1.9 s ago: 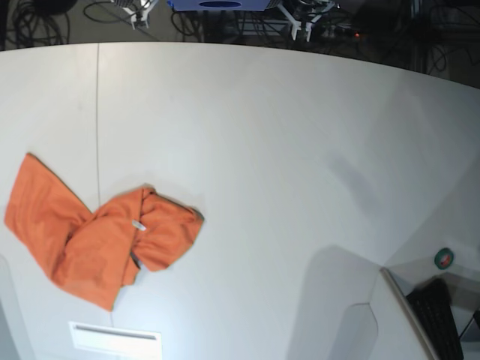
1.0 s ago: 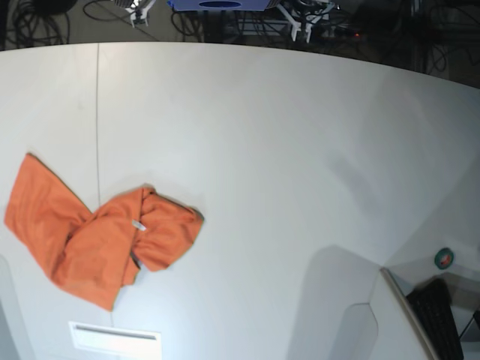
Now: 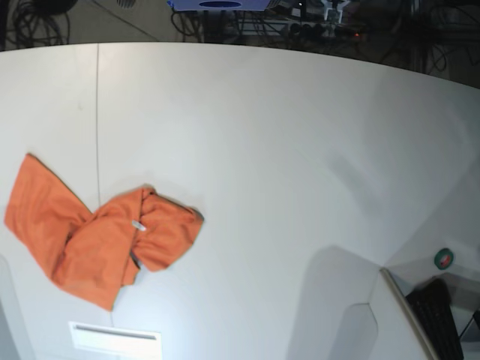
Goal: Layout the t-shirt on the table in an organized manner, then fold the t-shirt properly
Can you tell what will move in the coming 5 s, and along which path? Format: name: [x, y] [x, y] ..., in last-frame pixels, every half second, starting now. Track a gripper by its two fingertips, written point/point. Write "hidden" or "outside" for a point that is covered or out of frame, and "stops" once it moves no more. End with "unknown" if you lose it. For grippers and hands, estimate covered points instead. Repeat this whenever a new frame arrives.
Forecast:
robot's left gripper: [323, 2]/[323, 2] [334, 7]/[334, 7] [353, 81]/[353, 81] [325, 168]/[325, 168] [278, 241]/[278, 241] [274, 266]/[274, 266] [296, 155]/[296, 155] [273, 179]/[273, 179] [316, 160]/[316, 160] [398, 142]/[398, 142] [412, 132]/[402, 137]
robot's right gripper: outside outside [41, 43]/[41, 43] [36, 150]/[36, 150] [22, 221]/[22, 221] [10, 245]/[10, 245] [25, 162]/[25, 162] [54, 192]/[53, 192] [134, 228]/[134, 228] [205, 226]/[182, 231] [191, 217]/[187, 218]

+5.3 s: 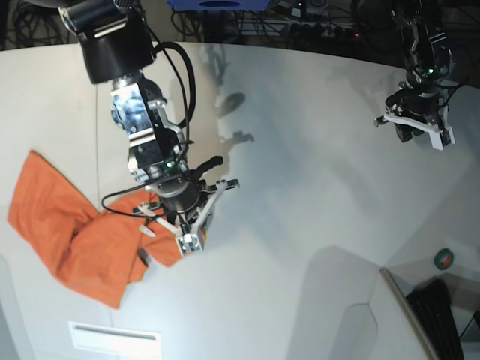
orange t-shirt: [100, 232] [111, 204] [109, 198] [109, 198] [112, 197] [124, 190] [129, 182] [101, 160] [99, 160] [105, 161] [132, 165]
robot's left gripper: [413, 134]/[402, 138] [382, 160]/[369, 162] [368, 151]/[357, 152] [374, 137]/[369, 137] [374, 138]/[369, 138] [353, 138]/[349, 139] [285, 166]/[280, 165] [326, 154]/[321, 153] [353, 143]/[349, 143] stops
robot's right gripper: [199, 227]/[198, 227] [160, 122]/[159, 123] [165, 176]/[135, 180] [167, 212]/[142, 215] [172, 209]/[158, 212] [168, 227]/[165, 228] [63, 198]/[60, 198] [25, 139]/[14, 132] [131, 203]/[99, 207] [143, 200]/[114, 207] [140, 215]/[139, 215]

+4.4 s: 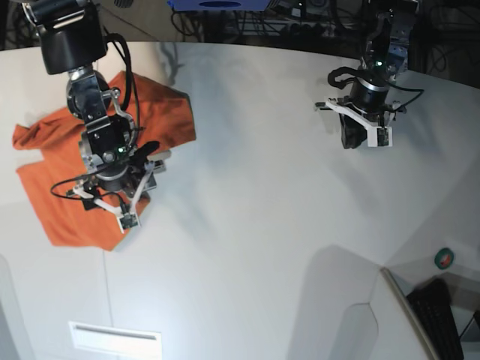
orange t-shirt: [99, 160] [127, 164] [154, 167] [164, 170] [153, 172] [152, 172] [151, 172] [150, 171] [152, 170] [170, 175] [181, 184]
robot's left gripper: [351, 145]/[346, 145] [350, 146]/[345, 146] [356, 148]/[352, 148] [358, 149]/[350, 149] [354, 154]/[327, 153] [248, 234]/[222, 200] [200, 242]/[185, 205] [176, 234]/[172, 226] [185, 263]/[184, 262] [281, 275]/[280, 274] [246, 340]/[245, 339]
robot's right gripper: [137, 201]/[108, 208] [133, 211]/[132, 212] [194, 219]/[193, 219] [109, 276]/[108, 276] [102, 255]/[72, 254] [98, 180]/[69, 181] [100, 167]/[70, 168] [129, 147]/[99, 150] [146, 161]/[117, 165] [126, 140]/[125, 140] [89, 220]/[89, 220]

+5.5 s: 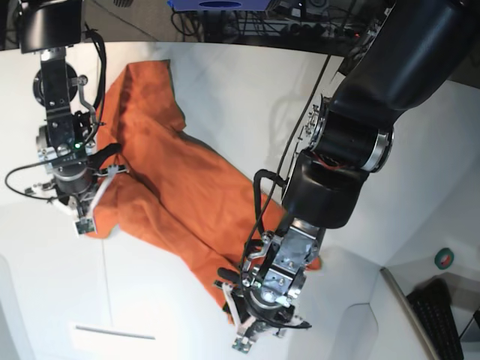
orange t-shirt: [192, 193] [190, 194] [189, 195] [189, 195] [190, 196] [190, 198] [196, 205] [213, 192] stops
robot's left gripper: [262, 328]/[244, 319] [307, 303]/[261, 299] [278, 256]/[278, 256] [281, 205]/[281, 204] [332, 215]/[332, 215] [285, 226]/[285, 226] [279, 188]/[279, 188] [304, 158]/[304, 158] [414, 150]/[380, 164] [380, 156]/[345, 170] [357, 179]/[332, 187]
robot's right gripper: [84, 209]/[84, 209] [78, 186]/[49, 184] [116, 161]/[116, 161] [73, 156]/[73, 156] [64, 190]/[64, 190] [142, 119]/[141, 119] [95, 151]/[95, 151] [76, 181]/[76, 181] [95, 156]/[79, 157] [84, 162]/[59, 152] [64, 141]/[43, 127]

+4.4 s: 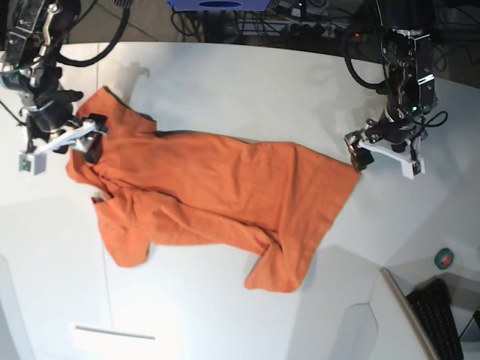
orange t-shirt: [211, 191] [211, 191] [210, 191] [207, 202] [202, 220] [196, 238] [185, 256] [174, 273] [177, 231] [182, 197] [189, 196]
robot's left gripper: [391, 152]/[357, 167] [367, 178]/[333, 190] [344, 178]/[343, 178] [345, 178]/[344, 178] [354, 184]/[353, 185] [332, 302]/[331, 302] outside [299, 268]/[297, 268] [325, 171]/[323, 171] [330, 143]/[328, 143] [346, 158]/[344, 158]
robot's right gripper: [93, 165]/[66, 155] [69, 145]/[47, 131] [75, 129]/[56, 115] [78, 123]/[68, 115] [56, 144]/[55, 144] [33, 272]/[33, 272] outside [20, 241]/[19, 241] [45, 132]/[44, 132] [47, 103]/[46, 103] [45, 138]/[45, 138]

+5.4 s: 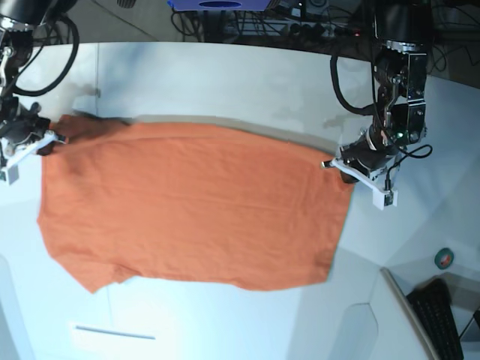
orange t-shirt: [190, 202] [188, 212] [187, 217] stops
robot's left gripper: [346, 178]/[345, 178] [340, 196]/[339, 196] [343, 205]/[342, 205] [343, 206]/[342, 206] [343, 205]/[342, 206] [343, 205]/[342, 206] [346, 204]/[337, 209] [400, 204]/[374, 224] [364, 208]/[363, 208] [382, 195]/[364, 201] [367, 197]/[352, 198]
robot's right gripper: [47, 155]/[46, 155] [50, 177]/[50, 177] [49, 188]/[49, 188] [53, 195]/[53, 195] [61, 201]/[60, 201] [50, 189]/[49, 189] [54, 189]/[47, 187] [55, 213]/[32, 206] [60, 197]/[60, 197] [60, 189]/[60, 189] [61, 189]/[60, 189]

